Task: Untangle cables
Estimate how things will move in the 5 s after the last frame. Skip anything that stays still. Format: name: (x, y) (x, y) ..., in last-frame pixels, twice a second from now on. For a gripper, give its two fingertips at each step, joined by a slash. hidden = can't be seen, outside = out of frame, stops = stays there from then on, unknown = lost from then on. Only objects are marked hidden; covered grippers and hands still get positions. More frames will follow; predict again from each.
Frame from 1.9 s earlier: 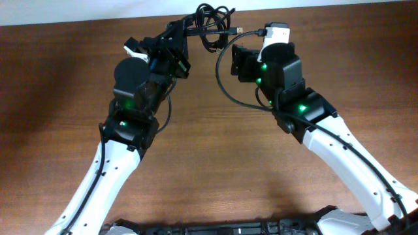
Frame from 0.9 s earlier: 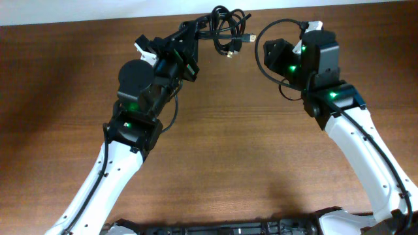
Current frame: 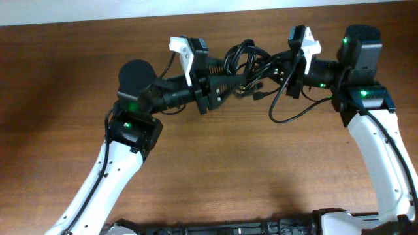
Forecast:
black cable bundle: (250, 67) (285, 64) (264, 79) (253, 80) (249, 72) (245, 64) (246, 56) (253, 57) (252, 63) (244, 66) (244, 67)
robot's left gripper: (238, 66)/(244, 79) (211, 58)/(227, 81) (224, 66)/(236, 94) (240, 78)/(247, 103) (243, 87)/(243, 87) (237, 73)/(237, 73) (224, 58)/(224, 58) (240, 68)/(240, 68) (247, 70)/(247, 70) (231, 60)/(231, 60) (191, 62)/(191, 62)
robot's right gripper: (258, 65)/(258, 64) (291, 63)/(291, 63) (259, 77)/(259, 77) (259, 78)/(259, 78) (257, 78)/(257, 78) (267, 88)/(265, 60) (267, 69)/(266, 60) (254, 61)/(254, 59) (254, 58)/(254, 58) (250, 57)/(250, 57) (250, 61)/(250, 61)

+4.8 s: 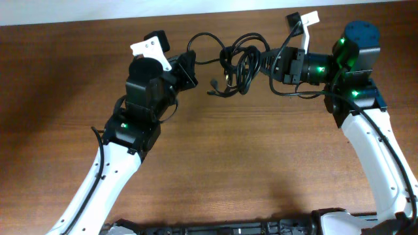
black cable bundle: (240, 67) (250, 68) (260, 70) (259, 75) (255, 77) (260, 89) (266, 90) (269, 85) (267, 81) (265, 76) (268, 82)
robot's left gripper: (192, 53)/(192, 53) (187, 52)/(216, 58) (232, 55)/(254, 89) (225, 39)/(255, 67) (223, 35)/(255, 61) (243, 48)/(266, 78) (223, 54)/(245, 76) (249, 66)/(260, 110) (286, 91)/(290, 131) (268, 80)/(279, 111) (281, 94)/(281, 94)
robot's right gripper: (250, 60)/(250, 60) (281, 50)/(281, 50) (273, 61)/(273, 61) (269, 65)/(269, 64) (259, 74)/(258, 70) (259, 73)/(258, 69) (261, 66)/(261, 66) (270, 62)/(270, 62) (265, 64)/(265, 64) (266, 60)/(266, 60) (266, 64)/(265, 63)

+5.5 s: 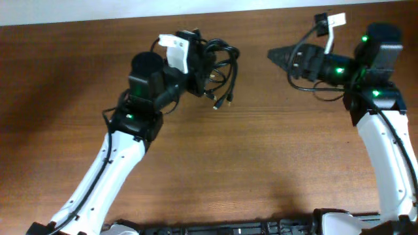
black cable bundle: (217, 67) (209, 82) (207, 80) (205, 78) (201, 75) (206, 78) (213, 81) (222, 83) (231, 85) (221, 84) (213, 80)
robot's left gripper: (214, 57)/(215, 57) (211, 77)/(212, 78) (212, 76)/(212, 76) (205, 73)/(205, 73) (205, 66)/(206, 67) (203, 49)/(203, 49) (214, 70)/(215, 70) (236, 97)/(236, 98) (222, 76)/(222, 77) (208, 69)/(208, 70) (208, 72)/(209, 72)
robot's right gripper: (268, 55)/(275, 55) (223, 80)/(227, 74) (221, 72)/(225, 66) (220, 72)/(223, 67) (222, 74)/(222, 74) (221, 94)/(225, 85) (230, 75)/(243, 51) (272, 38)/(300, 31) (281, 80)/(318, 77) (279, 85)/(315, 84) (278, 85)/(313, 85)

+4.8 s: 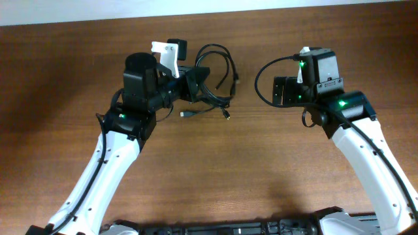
black cable bundle: (214, 83) (212, 74) (209, 66) (206, 57) (219, 65) (222, 69) (242, 73) (249, 69) (245, 70) (240, 76) (227, 78)
robot's left gripper: (208, 70)/(208, 70) (201, 68)/(202, 68) (178, 31)/(178, 31) (182, 34)/(182, 33) (208, 42)/(208, 42) (217, 45)/(217, 45) (202, 51)/(222, 51) (217, 78)/(231, 105) (222, 86)/(227, 96) (232, 88)/(232, 88) (216, 78)/(216, 78)
robot's right gripper: (278, 85)/(313, 85) (272, 89)/(305, 95) (241, 91)/(267, 81) (235, 104)/(247, 71) (229, 95)/(230, 92) (223, 86)/(225, 78) (231, 77)/(231, 77) (245, 54)/(245, 54) (242, 47)/(242, 47) (242, 47)/(242, 48) (240, 50)/(250, 64)

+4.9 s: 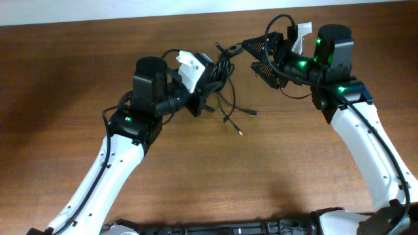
black cable bundle: (225, 80) (234, 73) (236, 72) (239, 73) (243, 76) (246, 79) (248, 81) (249, 81) (253, 84) (253, 85) (246, 84)
robot's left gripper: (219, 80)/(219, 80) (229, 75)/(230, 75) (230, 74)/(231, 75) (234, 75)/(234, 75) (227, 70)/(237, 80) (237, 74)/(243, 82) (239, 77)/(241, 80) (241, 78)/(245, 82) (229, 72)/(241, 91) (231, 75)/(242, 93) (233, 79)/(237, 84)
robot's right gripper: (244, 46)/(252, 65) (229, 66)/(235, 65) (228, 66)/(232, 65) (229, 63)/(230, 63) (241, 65)/(241, 65) (248, 67)/(248, 67) (243, 75)/(242, 71) (235, 74)/(235, 73) (255, 68)/(255, 68) (247, 76)/(247, 76) (242, 75)/(242, 74)

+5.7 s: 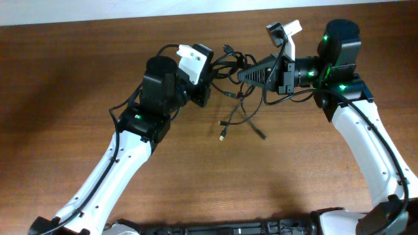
black cable bundle: (236, 84) (236, 81) (233, 78) (238, 79) (244, 80) (245, 80) (239, 79) (233, 78) (230, 80) (230, 85) (229, 89)
robot's left gripper: (213, 68)/(216, 69) (234, 71)/(236, 75) (225, 67)/(225, 68) (239, 75)/(240, 76) (242, 75)/(242, 75) (223, 61)/(223, 62) (213, 55)/(213, 55) (223, 79)/(223, 80) (223, 90)/(223, 90) (221, 99)/(221, 100) (223, 84)/(223, 85)
robot's right gripper: (239, 77)/(239, 77) (240, 79)/(240, 79) (254, 71)/(253, 69) (241, 76)/(242, 74) (242, 73)/(242, 73) (241, 73)/(241, 73) (241, 72)/(241, 72) (241, 63)/(242, 63) (241, 68)/(241, 67) (242, 70)/(241, 66) (242, 72)/(240, 67)

